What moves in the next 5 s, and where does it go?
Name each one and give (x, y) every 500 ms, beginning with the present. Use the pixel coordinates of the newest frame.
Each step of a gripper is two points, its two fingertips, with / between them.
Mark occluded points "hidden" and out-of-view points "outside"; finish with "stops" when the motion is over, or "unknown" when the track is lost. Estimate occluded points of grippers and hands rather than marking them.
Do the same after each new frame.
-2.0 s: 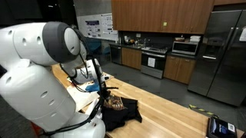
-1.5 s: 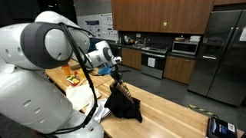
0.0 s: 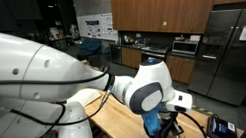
black printed t-shirt: (167, 134) (161, 128) (156, 122) stops
gripper: outside/(174, 136) (167, 109)/(166, 108) (150, 101)/(149, 101) (148, 104)/(144, 102) (142, 96)/(135, 94) (123, 82)/(113, 82) (124, 83)/(114, 83) (108, 79)/(99, 81) (95, 82)/(87, 84) (91, 89)/(85, 92) (96, 88)/(92, 92)

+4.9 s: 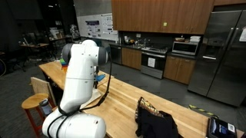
cream tote bag: (83, 95) (83, 95) (83, 95) (87, 93) (100, 86) (115, 84) (129, 86) (143, 98) (153, 114) (155, 123) (155, 123)
gripper: (95, 90)/(91, 93) (95, 85)/(92, 90) (94, 87)/(91, 90) (95, 88)/(95, 88) (102, 76)/(102, 76) (116, 67)/(115, 68) (129, 72)/(129, 72) (141, 80)/(141, 80) (166, 99)/(165, 99) (180, 111)/(173, 109) (177, 109)/(168, 107)

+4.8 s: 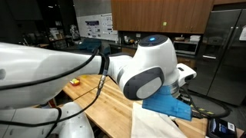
gripper: (180, 111)/(173, 109) (156, 95)/(144, 95) (121, 80)/(109, 83) (111, 90)/(101, 94) (112, 92)/(103, 96) stops

